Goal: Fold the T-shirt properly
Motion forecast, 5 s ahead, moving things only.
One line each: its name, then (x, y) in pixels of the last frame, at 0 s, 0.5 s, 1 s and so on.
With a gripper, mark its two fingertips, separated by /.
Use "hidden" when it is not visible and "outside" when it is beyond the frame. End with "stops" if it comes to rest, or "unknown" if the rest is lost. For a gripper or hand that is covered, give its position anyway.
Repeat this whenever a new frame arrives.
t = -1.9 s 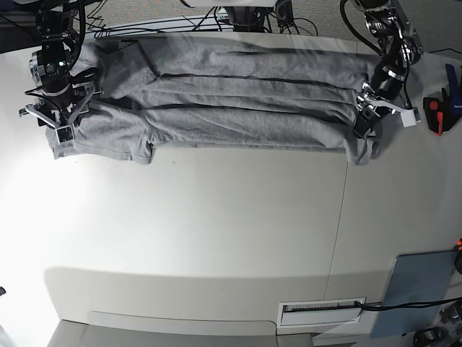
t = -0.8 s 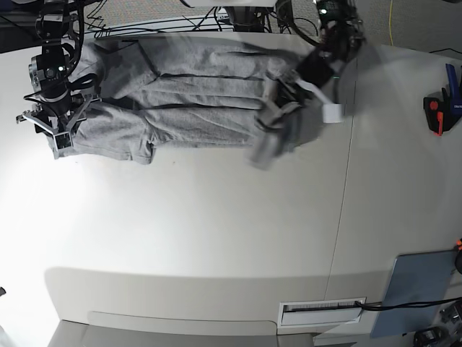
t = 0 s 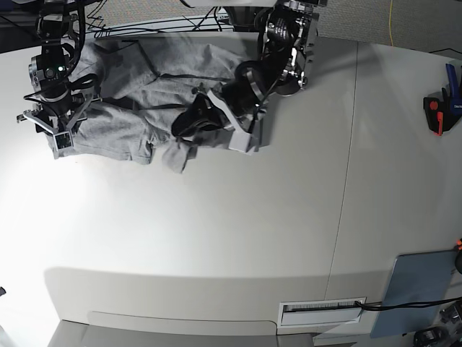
robot's left gripper: (180, 138)/(179, 138) (154, 137)/(136, 124) (154, 142)/(136, 118) (201, 111)/(185, 88) (198, 85)/(191, 62) (190, 72)/(189, 68) (166, 62)/(166, 62) (187, 87)/(183, 72) (199, 85)/(194, 71) (200, 82)/(199, 80) (146, 76)/(145, 74)
robot's right gripper: (74, 126)/(58, 130) (74, 124)/(58, 128) (66, 117)/(50, 121) (46, 106)/(30, 109) (43, 108)/(27, 111) stops

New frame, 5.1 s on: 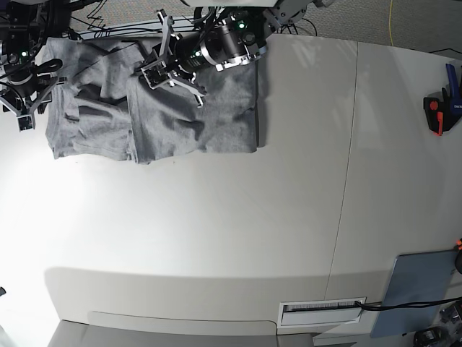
robot's left gripper: (140, 76)/(139, 75) (135, 56)/(135, 54) (138, 65)/(132, 44) (149, 93)/(138, 67) (240, 147)/(221, 128) (265, 150)/(245, 132) stops
robot's right gripper: (42, 105)/(26, 108) (42, 105)/(26, 108) (42, 105)/(26, 108) (44, 104)/(28, 108) (43, 110)/(28, 114) (45, 112)/(40, 113) (60, 110)/(39, 115) (59, 95)/(40, 93) (69, 101)/(52, 98) (62, 101)/(45, 98) (78, 104)/(62, 100)

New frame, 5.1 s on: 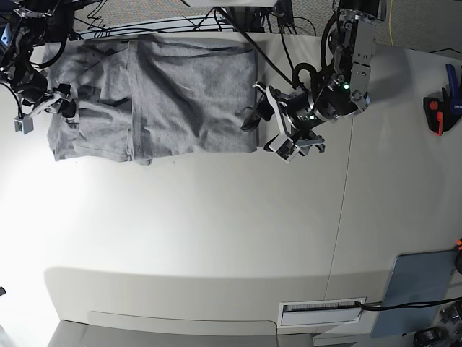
gray T-shirt: (154, 98) (154, 98) (155, 98) (155, 98) (144, 106) (176, 105) (199, 106) (211, 106) stops
robot's left gripper: (265, 150)/(245, 132) (265, 150)/(245, 132) (265, 150)/(245, 132) (265, 149)/(245, 131) (266, 146)/(246, 129) (310, 138)/(290, 123) (303, 101)/(285, 87) (300, 100)/(283, 86) (298, 105)/(280, 90) (251, 125)/(235, 102) (208, 115)/(194, 90)
robot's right gripper: (80, 104)/(65, 101) (86, 105)/(71, 102) (94, 102)/(84, 100) (88, 104)/(86, 103) (87, 123)/(85, 123) (190, 112)/(188, 113) (239, 104)/(237, 106) (273, 103)/(260, 111) (277, 102)/(260, 117) (114, 128)/(94, 134) (69, 116)/(49, 119)

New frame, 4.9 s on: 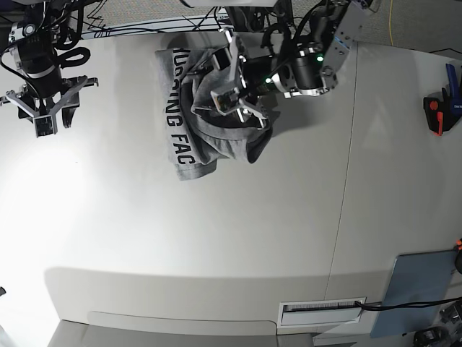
gray T-shirt: (214, 107) (214, 107) (214, 107) (215, 107) (217, 106) (227, 99) (226, 100) (216, 108) (206, 116) (183, 115) (185, 115)
robot's left gripper: (203, 106)/(191, 80) (207, 105)/(196, 84) (212, 116)/(198, 94) (207, 95)/(206, 94) (256, 92)/(255, 91) (299, 58)/(294, 54) (293, 69)/(284, 62) (277, 105)/(270, 100) (257, 140)/(251, 134) (228, 133)/(223, 127) (266, 163)/(260, 158)
robot's right gripper: (69, 117)/(49, 121) (69, 113)/(49, 116) (69, 113)/(50, 116) (69, 113)/(49, 116) (69, 114)/(50, 117) (74, 115)/(55, 118) (81, 115)/(61, 118) (80, 113)/(61, 116) (112, 118)/(92, 124) (153, 135)/(136, 141) (146, 104)/(129, 110)

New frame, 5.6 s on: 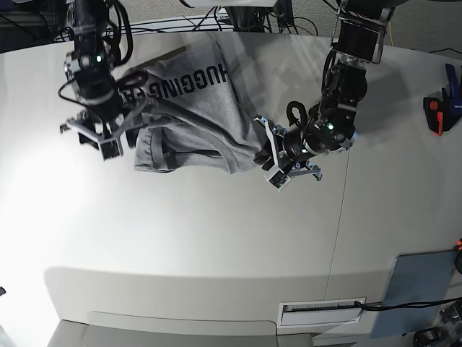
gray T-shirt: (188, 114) (187, 113) (187, 113) (187, 113) (187, 114) (186, 120) (187, 121) (188, 119) (188, 118) (214, 122) (223, 128)
robot's left gripper: (263, 170)/(257, 164) (262, 170)/(256, 164) (262, 168)/(256, 163) (263, 159)/(257, 153) (263, 159)/(257, 154) (263, 159)/(257, 154) (263, 158)/(257, 153) (275, 171)/(271, 169) (268, 109)/(268, 108) (255, 102)/(254, 102) (268, 135)/(267, 134)
robot's right gripper: (132, 138)/(111, 143) (146, 152)/(127, 155) (132, 195)/(131, 195) (146, 168)/(130, 170) (148, 153)/(146, 153) (146, 202)/(144, 202) (164, 199)/(149, 204) (153, 204)/(142, 208) (112, 132)/(111, 132) (143, 104)/(142, 105) (180, 105)/(179, 105)

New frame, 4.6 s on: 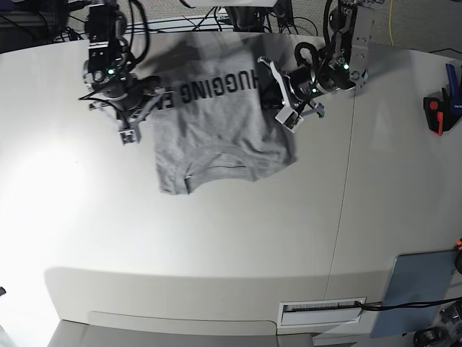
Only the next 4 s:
gray T-shirt: (219, 123) (224, 129) (227, 132) stops
robot's left gripper: (258, 108)/(258, 107) (268, 135)/(267, 134) (315, 136)/(315, 136) (364, 63)/(363, 62) outside outside outside (332, 1)/(332, 1) (314, 7)/(314, 7)
robot's right gripper: (154, 105)/(153, 106) (178, 104)/(177, 105) (112, 110)/(111, 110) (76, 51)/(75, 51) outside outside outside outside outside

